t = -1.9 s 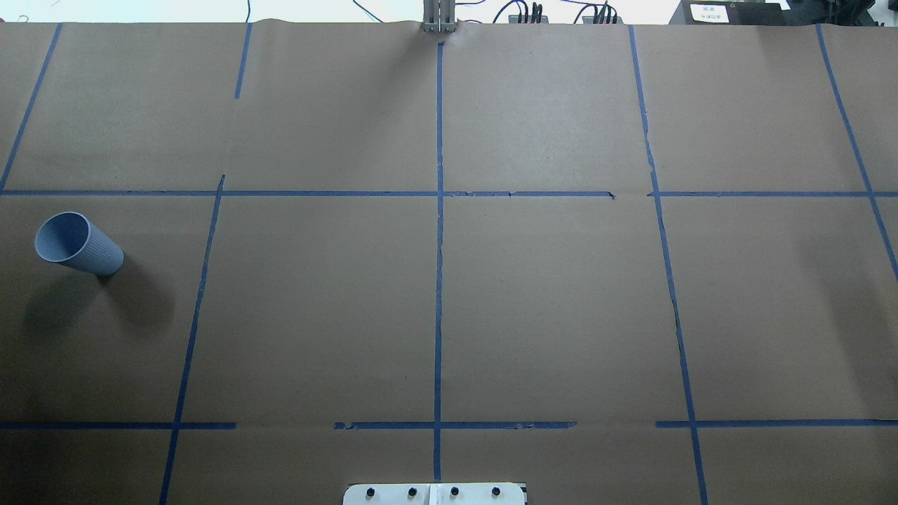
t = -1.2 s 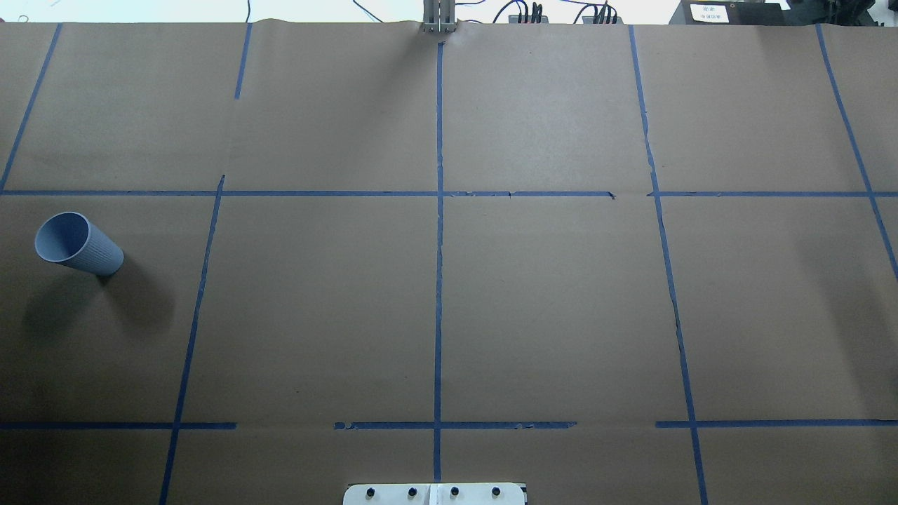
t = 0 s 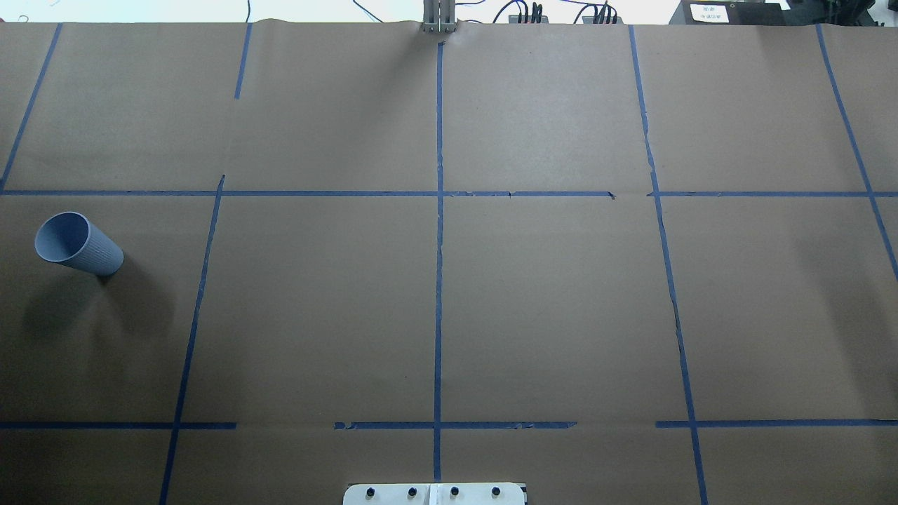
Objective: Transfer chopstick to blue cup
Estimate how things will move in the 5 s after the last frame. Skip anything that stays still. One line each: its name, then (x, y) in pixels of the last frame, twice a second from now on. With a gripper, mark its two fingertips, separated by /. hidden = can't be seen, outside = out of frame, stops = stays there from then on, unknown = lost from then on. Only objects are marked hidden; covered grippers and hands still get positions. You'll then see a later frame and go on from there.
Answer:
blue cup: (79, 244) (79, 244) (79, 244) (79, 244) (81, 243) (95, 234) (188, 208) (306, 207) (403, 227) (439, 246) (437, 253)
robot's left gripper: outside (2, 218)/(55, 218) (12, 237)/(65, 238) (23, 243)/(71, 243) (55, 242)/(62, 241) (67, 235)/(69, 235) (140, 196)/(143, 196) (295, 208)/(298, 208) (395, 229)/(398, 228) (415, 245)/(418, 244) (413, 249)/(419, 249)

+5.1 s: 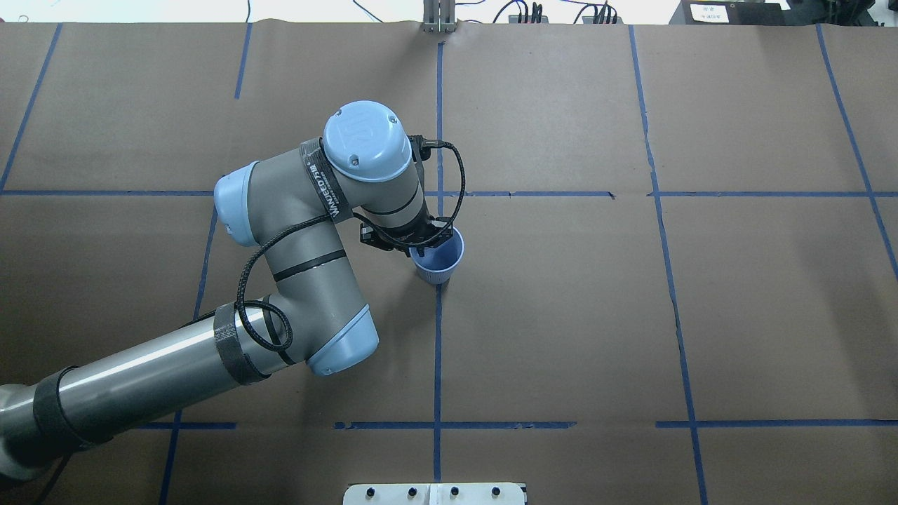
robot's left gripper: (412, 250)/(420, 249) (389, 239)/(431, 237) (277, 188)/(330, 191) (78, 126)/(129, 137) outside outside outside stops

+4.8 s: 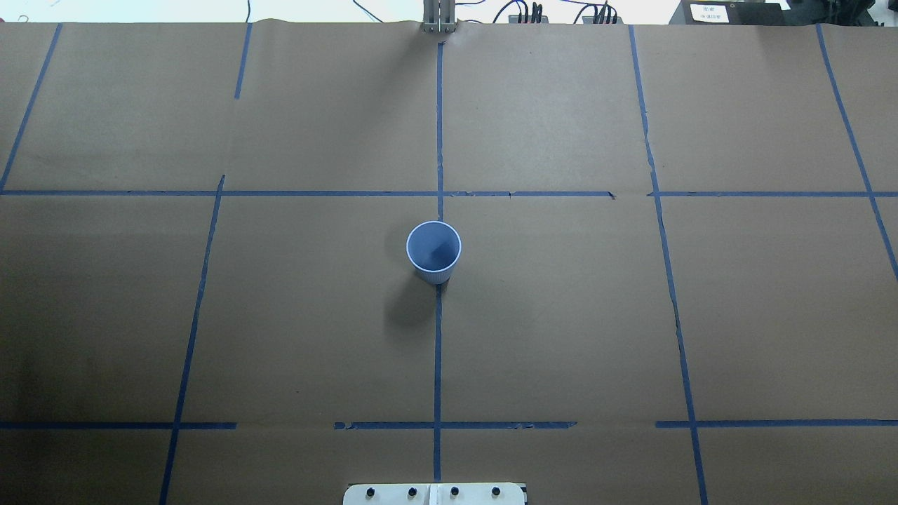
pink chopstick: hidden hidden hidden hidden hidden (735, 153) (609, 168) (482, 160) (441, 176) (439, 189) (444, 201)
robot's right gripper: outside outside outside outside outside (793, 95)/(799, 95) (606, 116)/(612, 117) (479, 111)/(486, 112) (443, 131)/(450, 132) (443, 146)/(448, 147) (447, 159)/(453, 160)

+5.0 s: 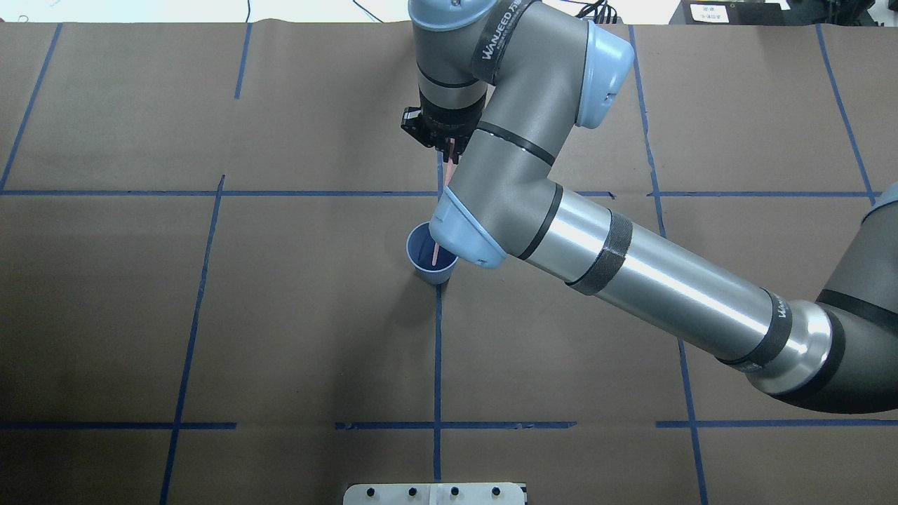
robot's right gripper: (447, 158)/(453, 159) (447, 166)/(456, 167) (426, 160)/(474, 167) (426, 151)/(486, 159) (513, 102)/(573, 106) (682, 92)/(737, 86) (874, 140)/outside outside outside stops

